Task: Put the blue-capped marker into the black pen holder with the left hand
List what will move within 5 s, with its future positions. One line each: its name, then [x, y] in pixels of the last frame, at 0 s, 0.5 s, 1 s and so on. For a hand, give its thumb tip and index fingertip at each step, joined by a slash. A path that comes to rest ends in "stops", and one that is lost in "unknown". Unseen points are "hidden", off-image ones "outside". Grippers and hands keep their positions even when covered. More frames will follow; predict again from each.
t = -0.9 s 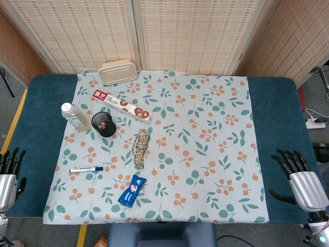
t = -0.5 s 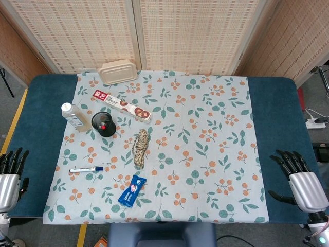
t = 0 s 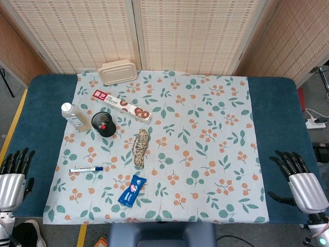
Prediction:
blue-capped marker: [86, 169] [86, 169] [86, 169] [86, 169] [86, 170] [86, 171] [86, 172] [84, 170] [74, 157] [88, 137] [100, 114]
left hand: [32, 178]/[34, 151] [61, 171]/[64, 146] [81, 175]/[86, 157] [92, 176]/[96, 161] [95, 174]/[99, 162] [95, 173]/[98, 164] [96, 172]/[99, 165] [94, 169]/[97, 162] [83, 157]/[86, 147] [92, 136]/[94, 125] [99, 112]/[101, 103]
right hand: [268, 192]/[269, 157] [270, 192]/[272, 157] [271, 192]/[273, 156] [273, 191]/[275, 155] [274, 190]/[277, 154] [274, 189]/[277, 154] [274, 189]/[277, 154] [274, 189]/[277, 154] [274, 190]/[277, 154] [277, 188]/[282, 153] [278, 187]/[284, 153]

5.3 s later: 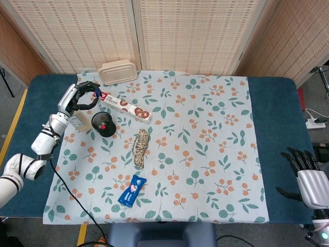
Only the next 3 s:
blue-capped marker: [99, 100] [100, 107] [100, 118] [102, 125] stops
left hand: [98, 98]/[100, 90] [99, 104]/[101, 97] [99, 114]/[101, 108] [99, 122]/[102, 110] [93, 122]/[99, 102] [66, 136]/[73, 114] [30, 159]/[35, 138]
right hand: [276, 187]/[281, 153] [274, 188]/[278, 153] [273, 188]/[277, 153] [273, 188]/[276, 153] [272, 189]/[275, 154] [270, 192]/[272, 157] [268, 195]/[269, 160]

